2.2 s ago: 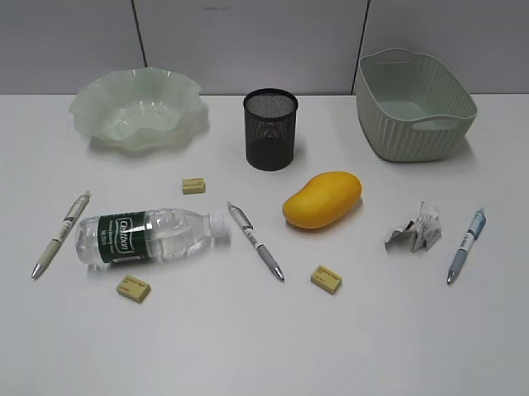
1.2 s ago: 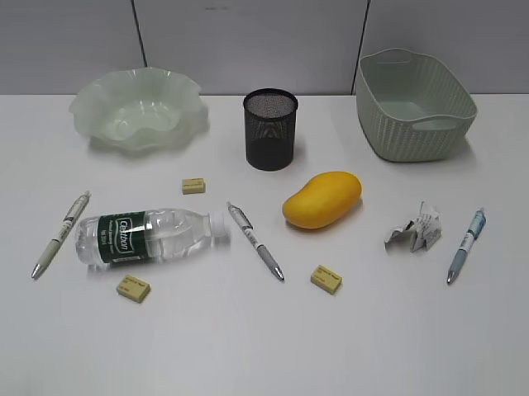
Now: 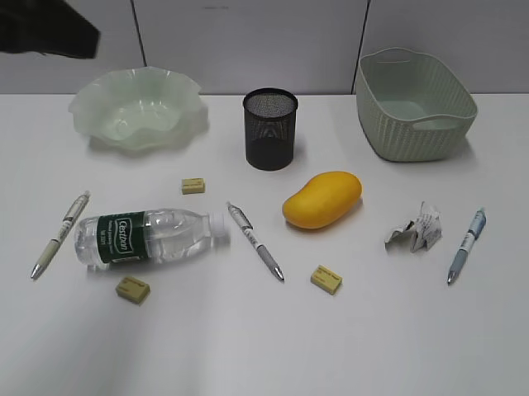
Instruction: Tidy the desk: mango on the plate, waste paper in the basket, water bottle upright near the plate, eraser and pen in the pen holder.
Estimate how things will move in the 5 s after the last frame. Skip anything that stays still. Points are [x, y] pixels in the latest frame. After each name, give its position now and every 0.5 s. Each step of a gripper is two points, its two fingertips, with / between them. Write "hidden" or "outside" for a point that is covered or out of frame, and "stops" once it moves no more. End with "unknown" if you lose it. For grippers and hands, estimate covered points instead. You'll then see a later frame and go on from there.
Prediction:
yellow mango: [322, 200] [322, 200] [322, 200] [322, 200] [321, 199] [320, 198] [323, 188] [317, 121] [265, 30] [176, 30] [141, 58]
robot's left gripper: [38, 38]/[90, 44] [205, 93]/[249, 113] [271, 152]/[310, 177] [290, 172]/[328, 199] [295, 181]/[330, 208] [294, 196]/[327, 224] [297, 198]/[326, 221] [313, 132]/[346, 153] [215, 20]/[250, 32] [115, 15]/[151, 19] [131, 88]/[162, 91]

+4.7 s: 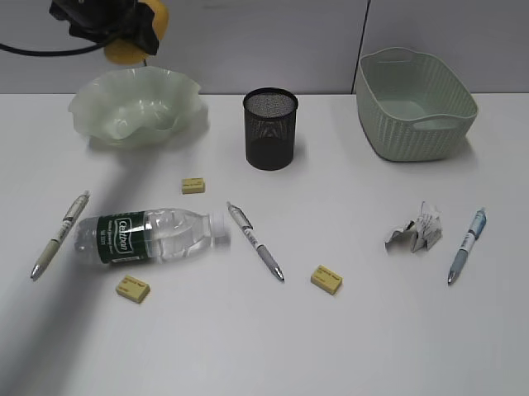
yellow mango: [136, 31] [144, 80] [150, 108] [154, 110] stops
robot's left gripper: [119, 49]/[152, 52] [132, 111]/[162, 114] [130, 112]/[162, 115] [113, 77]/[147, 83] [89, 66]/[124, 70] [43, 63]/[85, 64] outside/[45, 156] outside outside outside outside

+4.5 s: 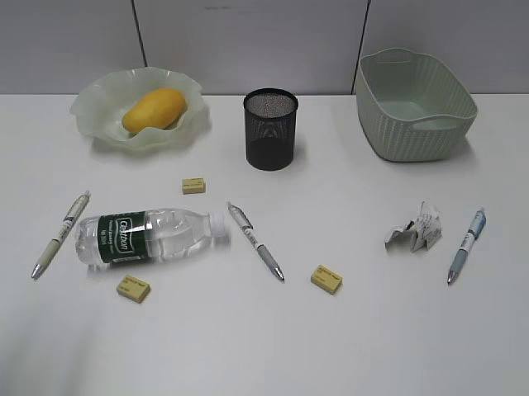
crumpled waste paper: [417, 229] [417, 229] [417, 229] [417, 229] [417, 229] [413, 205] [404, 139] [395, 72] [403, 16] [426, 55] [407, 117]
robot's right gripper: outside outside [505, 172]/outside [417, 196]/[474, 204] [396, 219]/[451, 230] [396, 223]/[437, 232] [412, 223]/[417, 224] [375, 131]/[379, 132] outside [427, 41]/[430, 41] [392, 89]/[429, 89]

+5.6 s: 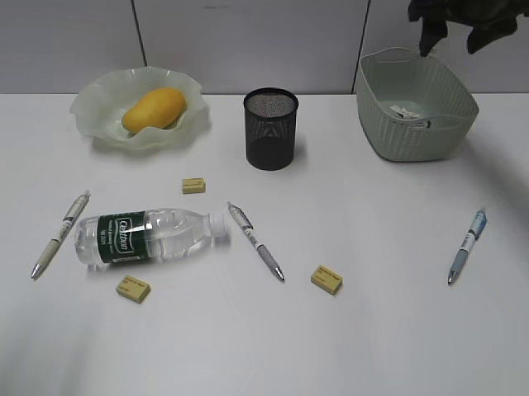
robot's left gripper: outside outside outside outside outside outside outside outside/[20, 161] [90, 153]/[116, 174] [131, 191]/[141, 231] [144, 201]/[154, 240]
robot's right gripper: [423, 51]/[466, 49] outside outside outside stops

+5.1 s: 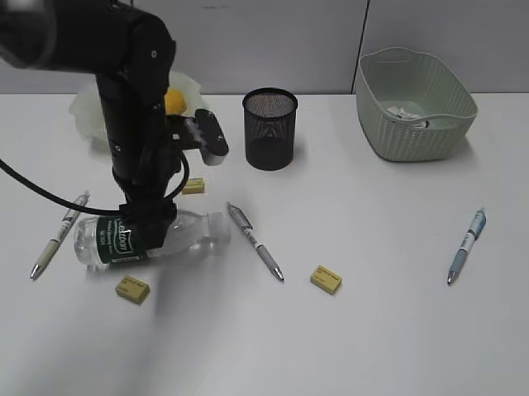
clear water bottle with green label: [149, 236] [147, 227] [146, 218] [145, 209] [112, 175] [78, 140] [38, 101] [24, 112] [30, 130] [35, 131] [41, 131]
robot's left gripper: [147, 203]/[154, 242] [147, 214]/[152, 254] [152, 225]/[156, 261] [147, 208]/[154, 237] [147, 159]/[170, 181] [75, 133]/[109, 145] [29, 99]/[72, 101] [1, 87]/[46, 87] [13, 126]/[53, 120] [32, 131]/[68, 126] [33, 131]/[68, 124]

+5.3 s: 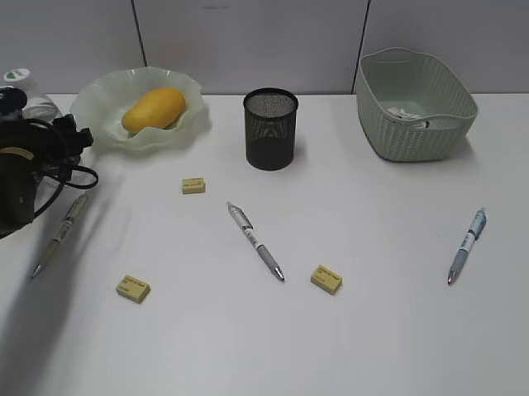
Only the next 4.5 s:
robot's left gripper: [32, 132]/[70, 125] [30, 147]/[75, 138] [26, 151]/[74, 147] [12, 160]/[60, 160] outside outside outside stops
robot's right gripper: outside outside outside outside outside outside outside [522, 213]/outside [469, 225]/[517, 233] [462, 232]/[500, 240]

